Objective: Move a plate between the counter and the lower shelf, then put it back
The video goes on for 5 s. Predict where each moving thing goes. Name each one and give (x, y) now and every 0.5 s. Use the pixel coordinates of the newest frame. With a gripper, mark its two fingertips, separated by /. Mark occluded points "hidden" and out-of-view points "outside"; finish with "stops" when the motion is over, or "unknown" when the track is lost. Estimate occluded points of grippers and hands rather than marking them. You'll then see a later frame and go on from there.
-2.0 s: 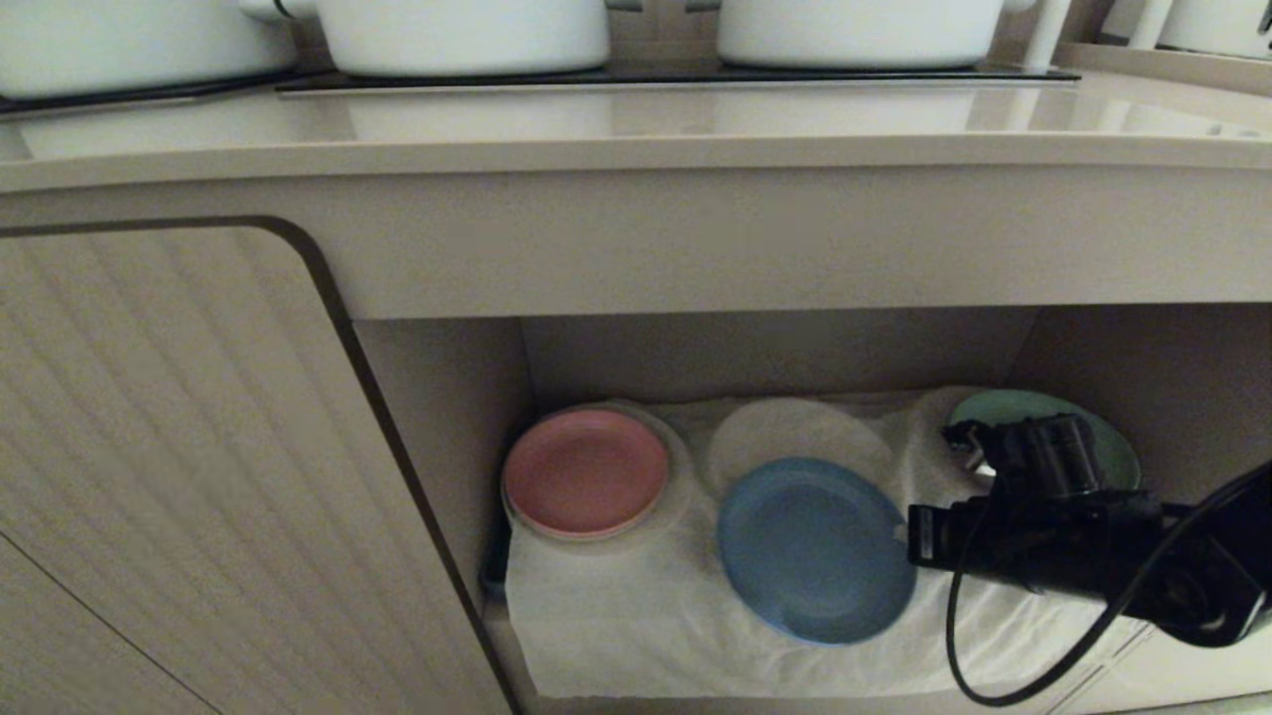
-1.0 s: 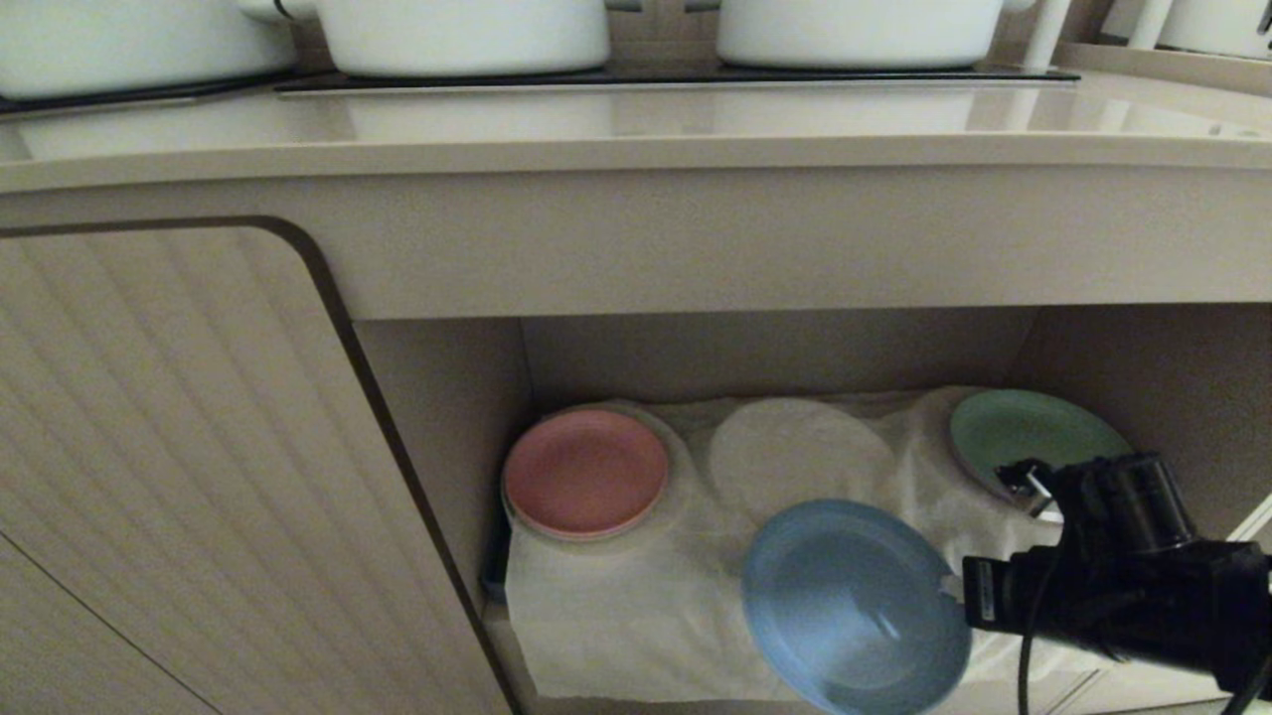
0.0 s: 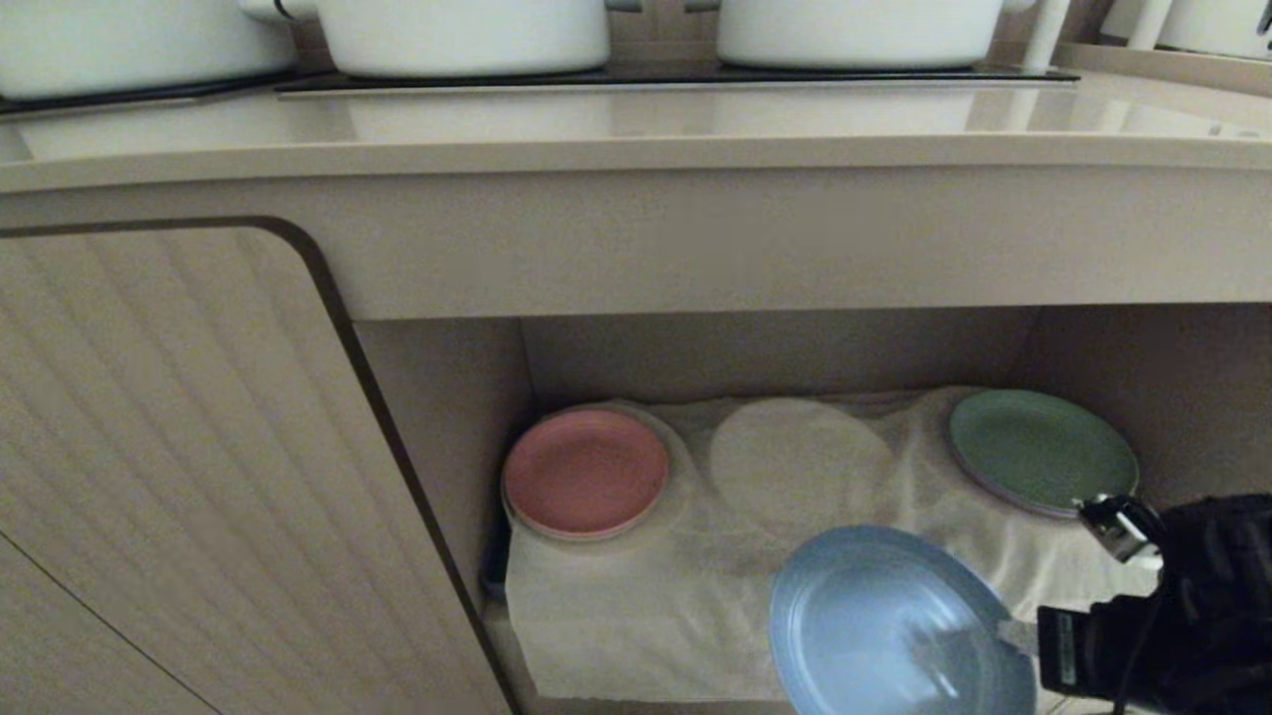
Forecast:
blue plate: (902, 648) (926, 674) (951, 713) (973, 713) stops
robot's right gripper: (1004, 638)/(1009, 638) (1035, 673)/(1041, 674) outside outside outside stops

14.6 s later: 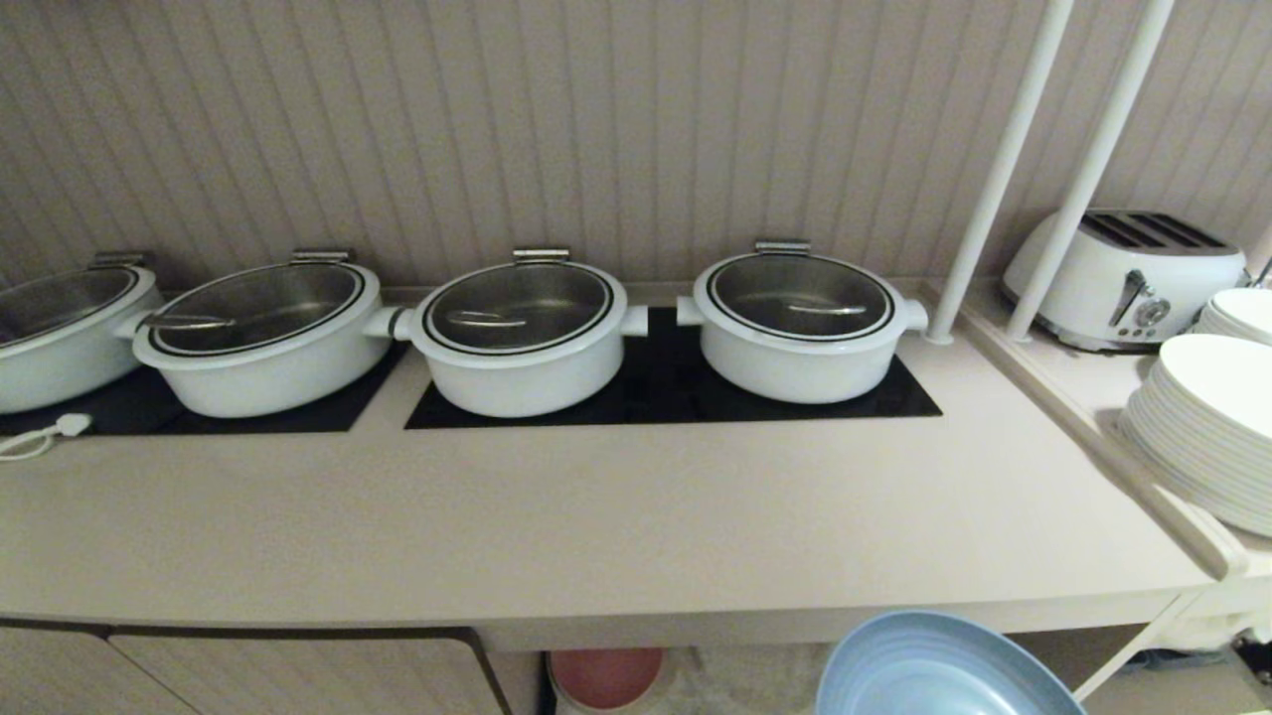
blue plate: (960, 713) (962, 713) (960, 713) (962, 713) (960, 713) (963, 713) (963, 713) (959, 713) (952, 704) (940, 657) (936, 596)
robot's right gripper: outside outside outside outside outside outside outside outside outside (1064, 685)/(1070, 688) (1049, 611)/(1056, 614)

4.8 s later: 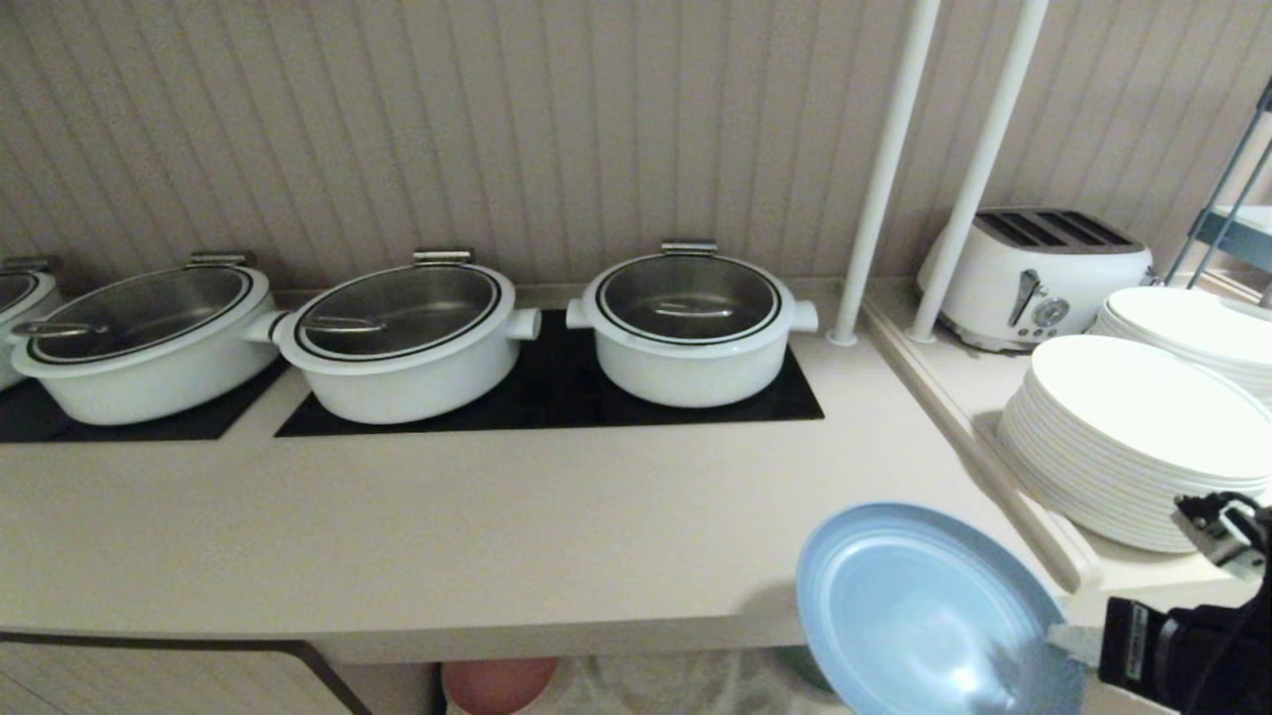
blue plate: (940, 622) (931, 556) (918, 533) (904, 513) (889, 491) (868, 485) (852, 492) (844, 498) stops
robot's right gripper: (1055, 643)/(1061, 646) (1037, 574)/(1043, 577) (1018, 539)/(1023, 542) (1001, 532)/(1007, 535) (979, 508)/(984, 511) (952, 504)/(957, 506) (935, 508)/(940, 511) (925, 516)/(930, 519) (925, 520)/(930, 522) (925, 520)/(930, 523) (903, 506)/(952, 535)

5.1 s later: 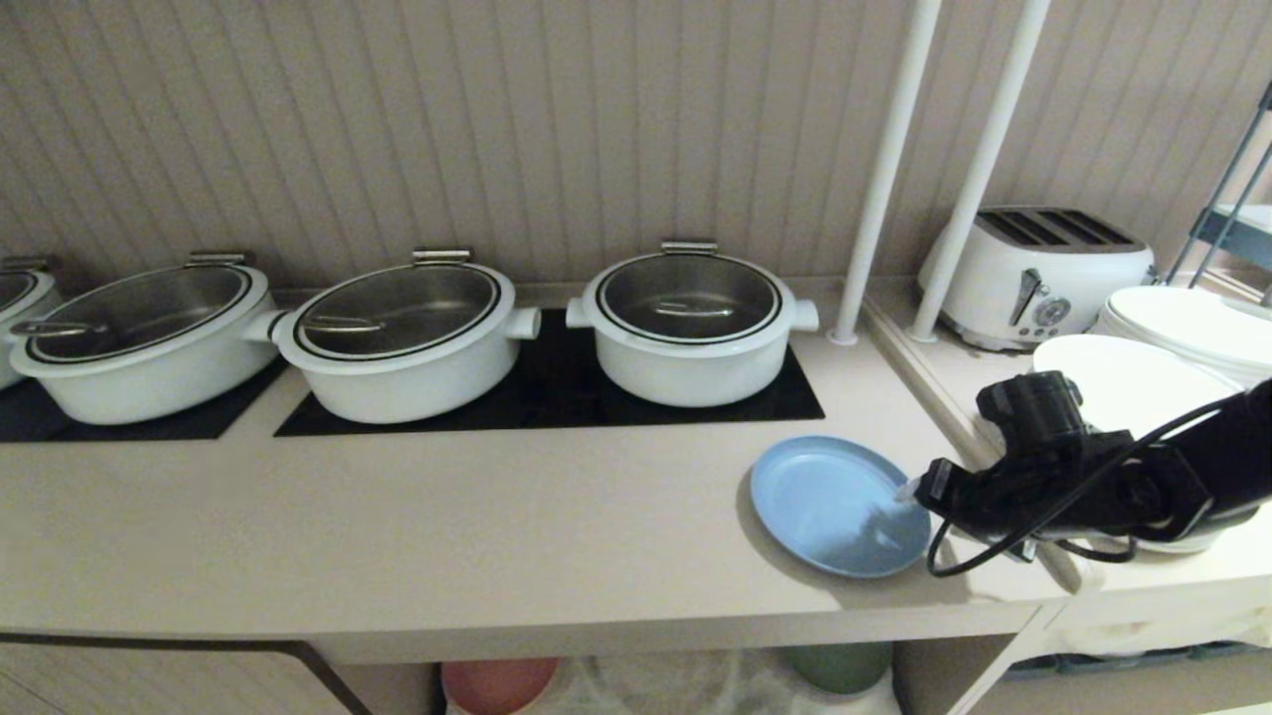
robot's right gripper: (900, 503)/(957, 536) (897, 485)/(969, 526) (904, 469)/(983, 514) (929, 478)/(980, 501) (1016, 499)/(1020, 500) (1140, 602)/(1144, 603) (1244, 663)/(1250, 664) outside outside outside outside

